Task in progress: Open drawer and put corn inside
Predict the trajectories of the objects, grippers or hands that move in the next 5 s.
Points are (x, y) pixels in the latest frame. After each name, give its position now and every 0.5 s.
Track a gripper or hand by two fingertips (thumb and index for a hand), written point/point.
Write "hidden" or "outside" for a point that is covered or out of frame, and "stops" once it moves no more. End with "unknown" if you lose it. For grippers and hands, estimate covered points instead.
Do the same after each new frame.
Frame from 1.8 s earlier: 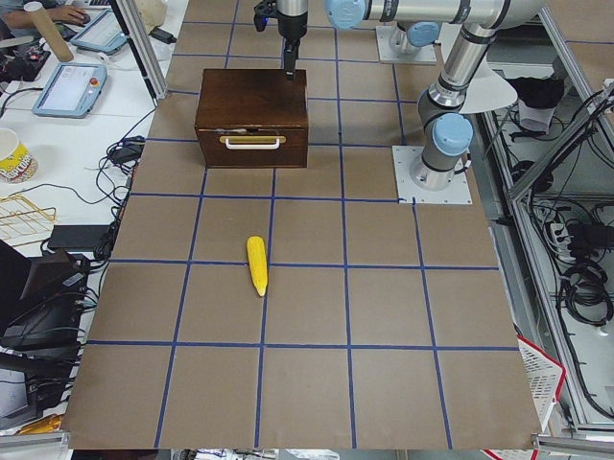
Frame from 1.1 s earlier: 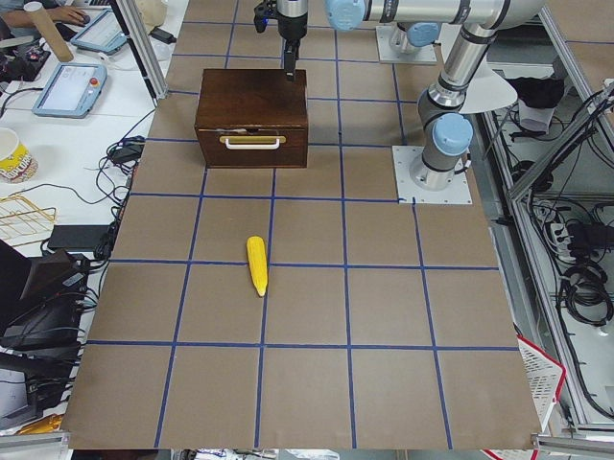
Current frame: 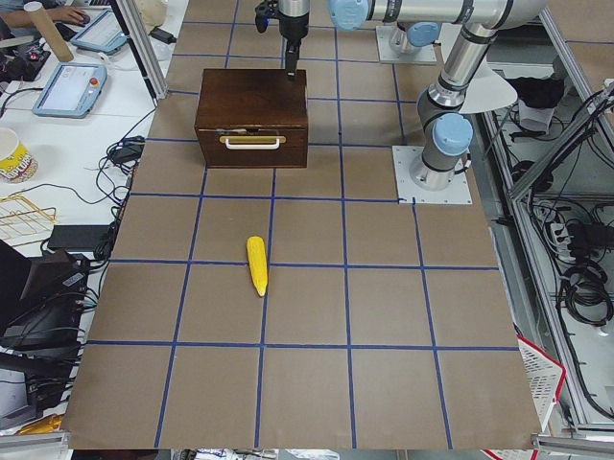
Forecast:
robot's left gripper: (292, 81)/(296, 62) (293, 83)/(296, 63) (292, 83)/(295, 63) (291, 85)/(295, 65) (291, 89)/(295, 69) (286, 107)/(289, 86) (274, 143)/(276, 117) (265, 160)/(265, 133) (255, 166)/(253, 139) (255, 164)/(253, 137) (252, 168)/(252, 142)

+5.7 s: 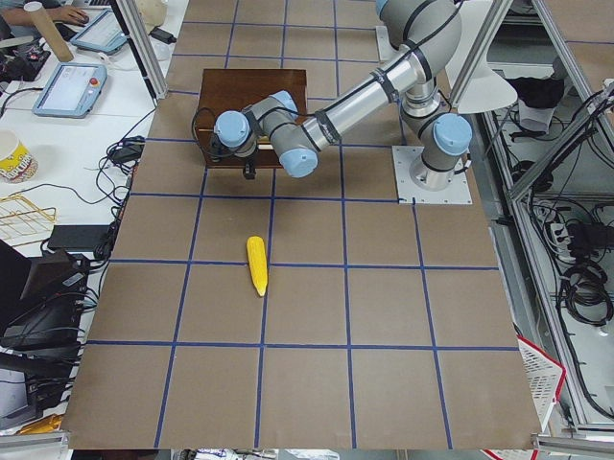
wooden drawer with white handle: (252, 139) (252, 141) (252, 142) (252, 146) (252, 152) (251, 156) stops
human hand: (79, 23)/(89, 19) (77, 22)/(86, 18) (75, 21)/(84, 17) (73, 20)/(82, 16) (72, 20)/(80, 16) (71, 20)/(79, 15) (70, 20)/(79, 15) (70, 20)/(79, 15) (71, 20)/(80, 15) (59, 17)/(68, 12) (47, 14)/(56, 9)
robot's left gripper: (253, 172)/(253, 146) (253, 174)/(254, 148) (253, 180)/(254, 154) (252, 185)/(253, 160) (253, 192)/(253, 166) (254, 199)/(254, 173) (253, 200)/(253, 173) (254, 210)/(258, 184) (255, 223)/(262, 197) (252, 234)/(266, 210) (251, 247)/(273, 227)

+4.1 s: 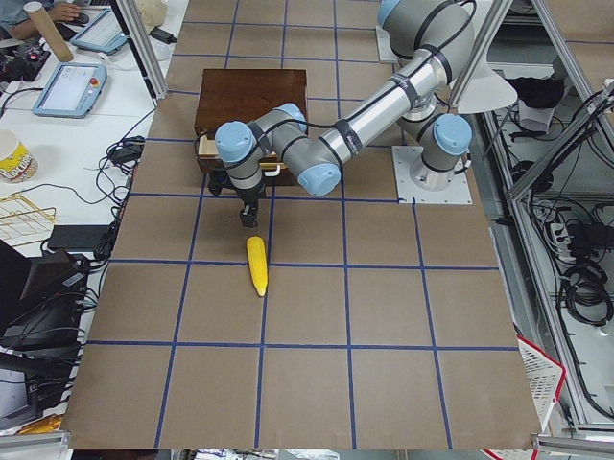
yellow corn cob: (257, 264) (257, 264) (257, 264) (257, 264) (257, 264) (257, 264) (256, 264) (254, 263) (248, 257) (242, 228) (240, 183)
human hand: (71, 20)/(80, 15) (56, 17)/(65, 11) (47, 14)/(56, 9) outside outside outside outside outside outside outside outside
robot's left gripper: (255, 225)/(262, 199) (252, 236)/(267, 212) (251, 250)/(274, 232) (244, 257)/(272, 249) (245, 264)/(273, 260) (248, 267)/(276, 263) (250, 267)/(274, 262) (251, 266)/(263, 263) (243, 261)/(255, 258) (238, 238)/(247, 235) (235, 185)/(243, 181)

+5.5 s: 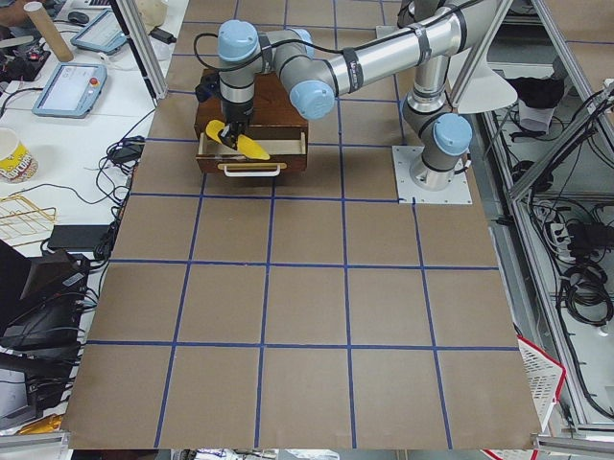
yellow corn cob: (237, 141) (244, 137) (252, 134) (255, 140) (257, 146) (258, 150) stops
robot's left gripper: (234, 150)/(240, 144) (245, 138)/(248, 132) (253, 143)/(253, 136) (257, 149)/(257, 140) (257, 153)/(256, 130) (256, 146)/(256, 123) (260, 115)/(262, 94) (272, 87)/(276, 67) (279, 80)/(283, 61) (279, 77)/(283, 58) (280, 75)/(284, 56)

